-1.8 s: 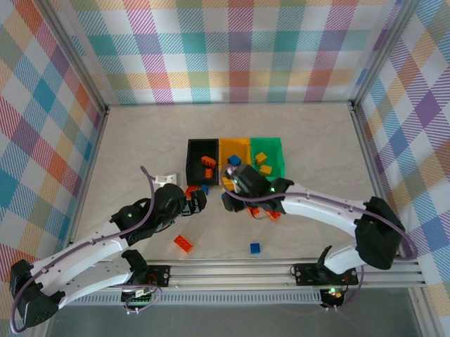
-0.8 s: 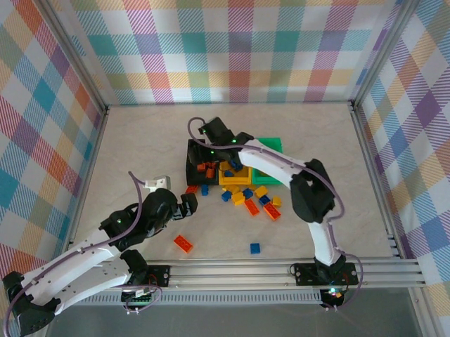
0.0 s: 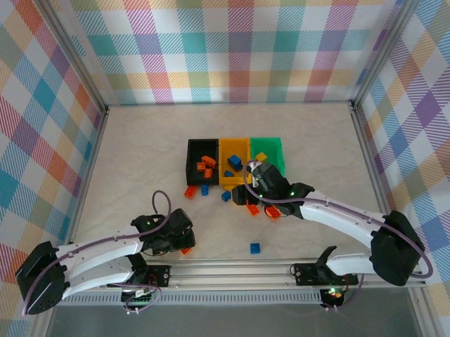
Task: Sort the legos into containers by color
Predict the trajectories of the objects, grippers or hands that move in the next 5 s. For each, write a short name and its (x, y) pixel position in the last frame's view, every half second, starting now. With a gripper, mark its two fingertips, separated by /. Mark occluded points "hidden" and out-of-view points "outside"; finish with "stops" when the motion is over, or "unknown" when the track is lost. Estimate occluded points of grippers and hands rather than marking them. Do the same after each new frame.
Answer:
long orange brick: (184, 245) (180, 248) (199, 237) (201, 185) (201, 159) hidden (200, 158) stops
robot's left gripper: (166, 246)/(189, 241) (174, 244)/(186, 243) (196, 231)/(204, 229) (198, 160)/(205, 158) (193, 155)/(212, 150) (201, 160)/(225, 154) (185, 197)/(207, 190) (182, 201)/(204, 194) (179, 204)/(201, 197) (178, 208)/(200, 201) (179, 207)/(201, 201)
robot's right gripper: (234, 193)/(251, 190) (239, 192)/(256, 189) (241, 189)/(258, 187) (247, 189)/(264, 188) (251, 191)/(269, 190) (257, 202)/(275, 201) (248, 243)/(264, 238) (253, 248)/(263, 244) (246, 216)/(253, 214) (224, 161)/(231, 160) (218, 157)/(234, 156)

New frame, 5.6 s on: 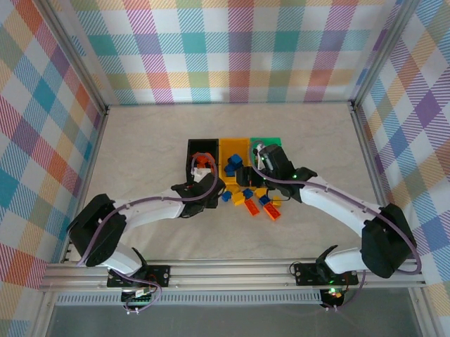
long orange brick: (271, 211) (271, 211) (271, 211) (271, 211) (271, 211) (271, 211) (271, 211) (271, 212) (270, 214) (239, 181) (217, 164)
robot's left gripper: (198, 194)/(211, 194) (198, 188)/(209, 188) (202, 188)/(207, 189) (231, 166)/(236, 166) (231, 165)/(243, 164) (230, 163)/(255, 162) (202, 198)/(225, 195) (194, 198)/(216, 192) (188, 197)/(210, 189) (170, 197)/(193, 189) (167, 203)/(190, 195)
robot's right gripper: (238, 176)/(254, 176) (241, 172)/(257, 172) (244, 172)/(260, 172) (255, 181)/(271, 182) (261, 186)/(278, 187) (263, 196)/(280, 197) (265, 211)/(280, 212) (264, 211)/(276, 211) (264, 214)/(272, 214) (237, 186)/(243, 186) (197, 149)/(204, 148)

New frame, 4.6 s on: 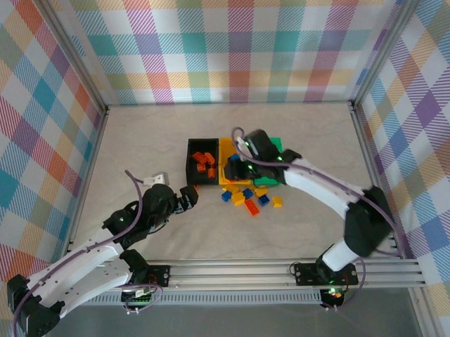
long orange brick: (231, 172) (214, 162) (207, 160) stops
long orange brick: (251, 207) (251, 207) (251, 207) (251, 207) (251, 207) hidden (249, 212) hidden hidden hidden (195, 170)
robot's left gripper: (169, 198)/(192, 190) (167, 204)/(191, 196) (171, 202)/(195, 196) (176, 199)/(199, 193) (176, 199)/(199, 193) (176, 199)/(199, 193) (175, 198)/(198, 192) (172, 202)/(195, 195) (172, 203)/(195, 196) (174, 203)/(197, 197) (179, 193)/(199, 191)
robot's right gripper: (225, 174)/(231, 173) (198, 149)/(205, 149) (201, 153)/(216, 150) (235, 199)/(251, 194) (243, 207)/(258, 203) (243, 211)/(255, 206) (244, 212)/(251, 209) (207, 170)/(213, 167) (196, 155)/(206, 152) (199, 158)/(215, 154) (212, 169)/(228, 165)

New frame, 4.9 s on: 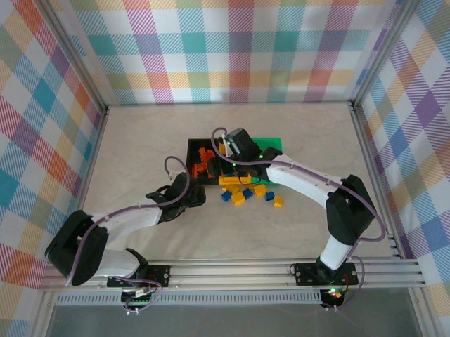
robot's left gripper: (179, 195)/(199, 192) (183, 188)/(197, 187) (184, 196)/(191, 195) (193, 172)/(200, 170) (195, 161)/(210, 156) (199, 161)/(221, 154) (186, 190)/(206, 182) (183, 194)/(204, 186) (182, 197)/(202, 189) (183, 204)/(203, 195) (183, 204)/(203, 195)
robot's right gripper: (210, 167)/(227, 163) (215, 164)/(232, 160) (219, 162)/(236, 159) (233, 172)/(250, 170) (243, 179)/(260, 178) (265, 193)/(282, 195) (272, 201)/(286, 204) (275, 201)/(286, 203) (277, 192)/(285, 194) (260, 156)/(268, 157) (257, 157)/(273, 159)

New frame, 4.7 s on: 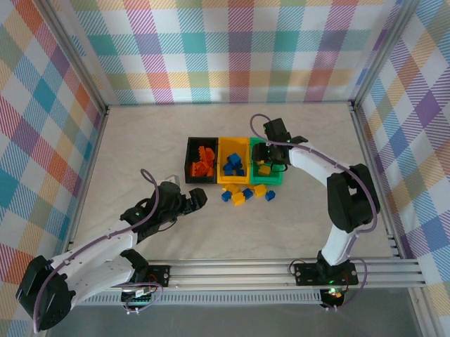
blue brick: (270, 195) hidden hidden hidden hidden hidden hidden (236, 168) stops
yellow brick: (238, 199) (238, 199) (238, 199) (238, 199) (238, 199) (238, 199) (238, 199) (238, 199) (249, 206) (252, 207) (253, 207)
robot's left gripper: (183, 204)/(203, 195) (183, 204)/(203, 195) (182, 204)/(202, 196) (182, 205)/(202, 197) (182, 206)/(202, 197) (183, 208)/(203, 199) (191, 204)/(211, 199) (217, 196)/(236, 196) (238, 198)/(251, 199) (229, 202)/(246, 205) (231, 206)/(244, 211)
robot's right gripper: (256, 155)/(269, 157) (260, 177)/(276, 178) (264, 199)/(278, 200) (264, 195)/(276, 194) (264, 192)/(272, 192) (241, 163)/(248, 162) (228, 159)/(241, 158) (240, 160)/(256, 159) (257, 174)/(273, 173) (260, 177)/(276, 177) (263, 176)/(279, 177)

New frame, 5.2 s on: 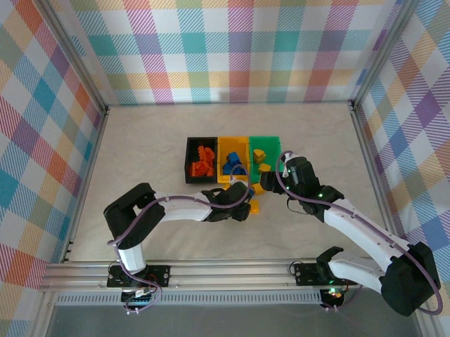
yellow brick: (254, 206) (255, 206) (255, 206) (255, 206) (255, 206) hidden hidden hidden hidden hidden (261, 159)
robot's left gripper: (232, 204)/(245, 209) (234, 202)/(240, 205) (218, 169)/(225, 170) (227, 159)/(241, 160) (223, 154)/(247, 153) (189, 196)/(212, 192) (182, 206)/(204, 200) stops
robot's right gripper: (264, 176)/(279, 177) (265, 176)/(280, 177) (268, 176)/(283, 177) (267, 177)/(283, 179) (253, 197)/(269, 197) (247, 206)/(258, 205) (260, 184)/(267, 183) (262, 155)/(271, 155) (259, 159)/(276, 159) (255, 188)/(272, 188) (253, 187)/(266, 187)

